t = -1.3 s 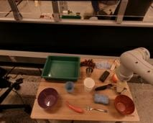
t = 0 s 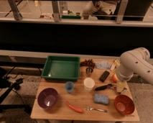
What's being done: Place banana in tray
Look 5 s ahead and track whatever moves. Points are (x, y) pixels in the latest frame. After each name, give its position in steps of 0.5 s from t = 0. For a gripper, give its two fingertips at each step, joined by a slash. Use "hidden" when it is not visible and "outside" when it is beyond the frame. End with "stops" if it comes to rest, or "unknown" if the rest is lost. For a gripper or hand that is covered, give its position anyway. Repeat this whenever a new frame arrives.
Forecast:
robot's right gripper: (119, 89)/(114, 72) (119, 89)/(114, 72) (116, 84)/(112, 68) (114, 77)/(111, 62) (114, 72)/(113, 58) (117, 71)/(117, 58) (117, 71)/(117, 58) (117, 71)/(117, 58) (117, 71)/(117, 59) (116, 71)/(116, 58) (116, 69)/(116, 56)

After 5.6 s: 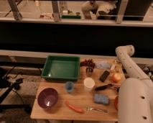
half-peeled banana: (116, 65) (116, 65) (116, 65) (116, 66) (115, 67) (116, 67) (116, 67) (116, 66) (116, 61) (106, 62) (92, 65)
robot's right gripper: (117, 69)/(118, 57) (117, 70)/(118, 58) (116, 71)/(117, 59) (116, 70)/(117, 61) (116, 69)/(117, 62) (117, 67)/(117, 64) (116, 67)/(117, 64) (118, 64)/(118, 62) (118, 58)/(118, 55) (106, 61)/(106, 58) (93, 63)/(92, 60)

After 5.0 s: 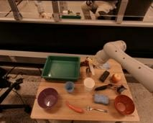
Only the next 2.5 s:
half-peeled banana: (92, 65) (80, 67) (70, 68) (64, 69) (64, 70) (65, 70)
robot's right gripper: (93, 63)/(92, 60) (80, 65)/(79, 62) (69, 66)/(67, 63) (64, 65)/(62, 63) (65, 65)/(61, 59) (67, 68)/(59, 56)

